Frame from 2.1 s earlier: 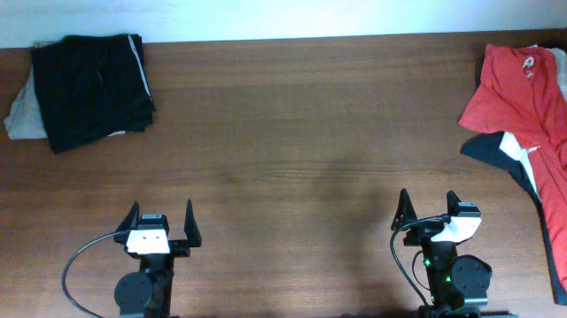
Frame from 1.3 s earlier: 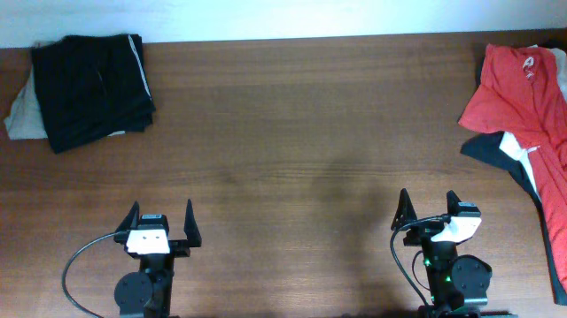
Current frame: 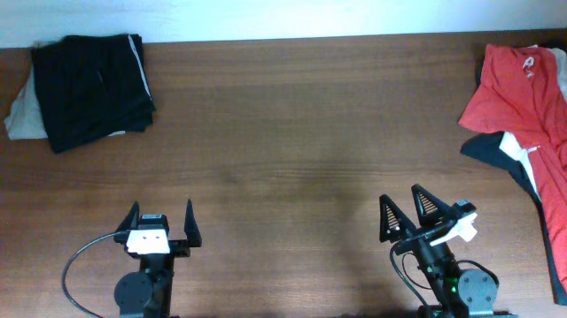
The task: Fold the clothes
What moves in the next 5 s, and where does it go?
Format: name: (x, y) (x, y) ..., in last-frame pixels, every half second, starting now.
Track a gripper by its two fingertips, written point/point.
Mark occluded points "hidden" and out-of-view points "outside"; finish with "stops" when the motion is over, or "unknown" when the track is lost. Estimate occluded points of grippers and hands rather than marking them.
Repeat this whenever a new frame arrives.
red t-shirt: (533, 119) (533, 119) (533, 119) (533, 119) (533, 119) (533, 119) (533, 119) (533, 119) (533, 119) (517, 117) (478, 113)
robot's right gripper: (385, 195)/(415, 185) (430, 119)/(477, 130) (463, 55)/(511, 61) (467, 66)/(503, 74) (474, 76)/(499, 83) (478, 81)/(498, 87) (479, 81)/(495, 86) (482, 76)/(495, 80) (489, 80)/(501, 84) (504, 71)/(504, 71) outside

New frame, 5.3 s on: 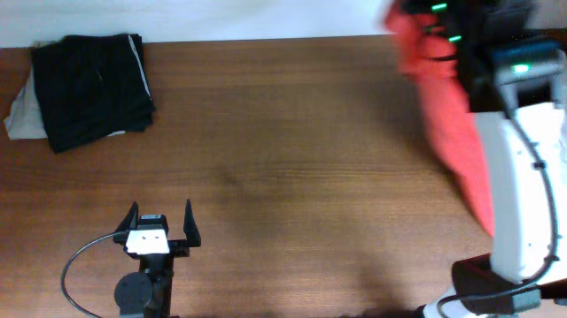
red t-shirt: (456, 110) (308, 129) (259, 135) (259, 135) (259, 135) (259, 135) (259, 135) (259, 135) (259, 135) (260, 134) (264, 131)
robot's left gripper: (137, 203)/(186, 200) (137, 203)/(186, 200) (137, 203)/(186, 200) (137, 203)/(186, 201) (140, 185)/(190, 187) (91, 193)/(132, 174) (116, 217)/(152, 199) (111, 214)/(143, 199) (111, 214)/(143, 199) (110, 212)/(142, 198) (140, 198)/(140, 198)
robot's right gripper: outside (184, 82)/(206, 71) (403, 68)/(451, 79) (361, 87)/(399, 98) (334, 100)/(370, 107) (337, 100)/(374, 105) (337, 98)/(375, 102) (326, 87)/(358, 90) (327, 101)/(349, 102) (335, 103)/(344, 104) (345, 105)/(345, 105)

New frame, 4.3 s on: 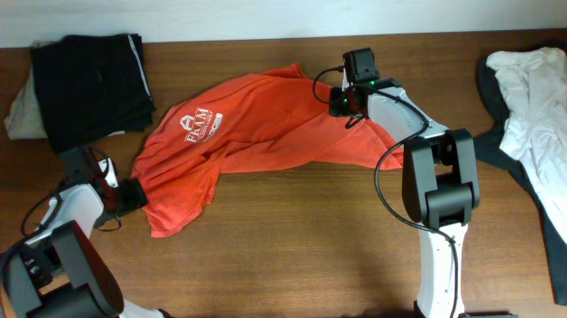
red t-shirt: (259, 135) (263, 132) (273, 119) (278, 126) (275, 148) (253, 44) (292, 102) (309, 136) stops
robot's left gripper: (111, 214)/(143, 199) (129, 201)/(130, 201) (119, 151)/(119, 151) (59, 110)/(59, 110) (52, 90)/(52, 90) outside (175, 113)/(175, 113) (183, 130)/(183, 130) (178, 130)/(178, 130) (183, 124)/(183, 124) (184, 123)/(184, 123)
robot's right gripper: (333, 104)/(345, 104) (340, 104)/(340, 104) (379, 54)/(379, 54) (506, 62)/(506, 62) (508, 44)/(509, 45) outside (415, 98)/(415, 98) (430, 154)/(436, 156) (415, 150)/(452, 169) (409, 147)/(429, 158) (414, 156)/(423, 160)

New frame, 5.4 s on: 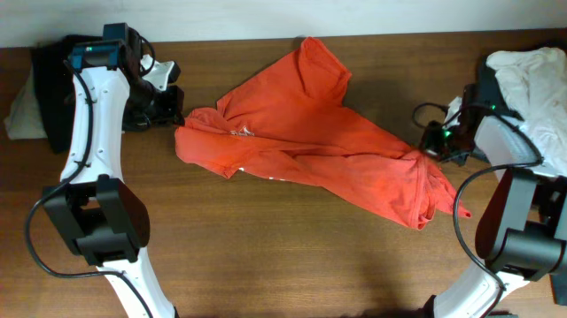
red t-shirt: (308, 139) (320, 141) (315, 158) (304, 130) (298, 46) (303, 109) (301, 121) (304, 138) (311, 145) (311, 131) (311, 131)
robot's left gripper: (184, 122)/(184, 122) (187, 112)/(187, 112) (102, 118)/(102, 118) outside (132, 22)/(132, 22) (202, 147)/(202, 147) (196, 160)/(196, 160) (190, 207)/(190, 207) (182, 188)/(182, 188) (165, 150)/(165, 150) (173, 148)/(173, 148)
robot's right gripper: (423, 150)/(423, 150) (464, 116)/(464, 116) (553, 131)/(553, 131) outside (503, 32)/(503, 32) (449, 136)/(450, 136) (472, 143)/(473, 144) (489, 174)/(489, 174) (483, 186)/(483, 186) (487, 153)/(487, 153) (468, 144)/(468, 144)

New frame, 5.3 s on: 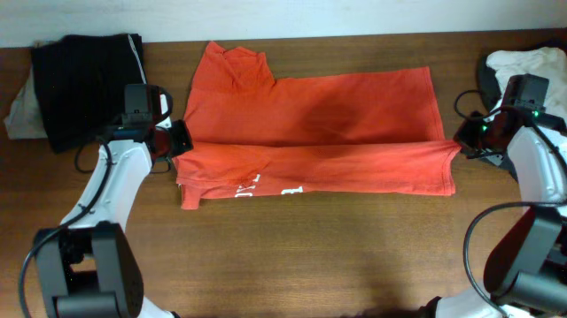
red t-shirt: (310, 132) (310, 132) (310, 132) (310, 132) (310, 132) (310, 132) (310, 132) (310, 132) (311, 136) (312, 149) (310, 160)
robot's left gripper: (178, 142)/(178, 142) (145, 119)/(179, 108) (163, 34)/(198, 34) (196, 53)/(224, 54) (200, 67)/(224, 69) (211, 70)/(211, 70) (211, 70)/(211, 70) (211, 70)/(211, 70) (201, 60)/(201, 60) (176, 110)/(176, 110) (184, 141)/(184, 141)
robot's right gripper: (463, 141)/(463, 142) (460, 98)/(497, 122) (436, 39)/(477, 51) (410, 79)/(444, 89) (411, 79)/(446, 88) (411, 65)/(446, 72) (401, 71)/(429, 75) (421, 77)/(421, 77) (433, 67)/(434, 67) (456, 101)/(457, 102) (452, 117)/(452, 117)

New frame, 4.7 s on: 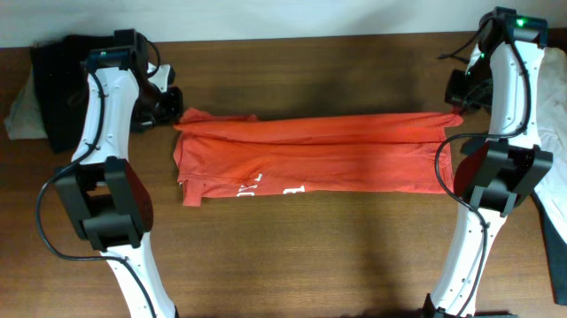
red t-shirt: (312, 155) (308, 163) (306, 164) (303, 166) (303, 166) (303, 166) (303, 166) (299, 166) (288, 164) (276, 164) (276, 164)
robot's left gripper: (178, 122)/(178, 122) (184, 147)/(184, 147) (184, 166)/(184, 166) (172, 171)/(172, 171) (153, 173)/(184, 166) (151, 149)/(190, 141) (151, 148)/(190, 141) (151, 148)/(190, 141) (157, 147)/(196, 141) stops
robot's right gripper: (455, 114)/(456, 114) (443, 138)/(443, 138) (447, 153)/(448, 153) (453, 158)/(459, 160) (438, 144)/(479, 156) (444, 148)/(474, 162) (420, 161)/(432, 169) (432, 163)/(433, 164) (369, 137)/(370, 137) (320, 148)/(325, 148) (322, 144)/(353, 145)

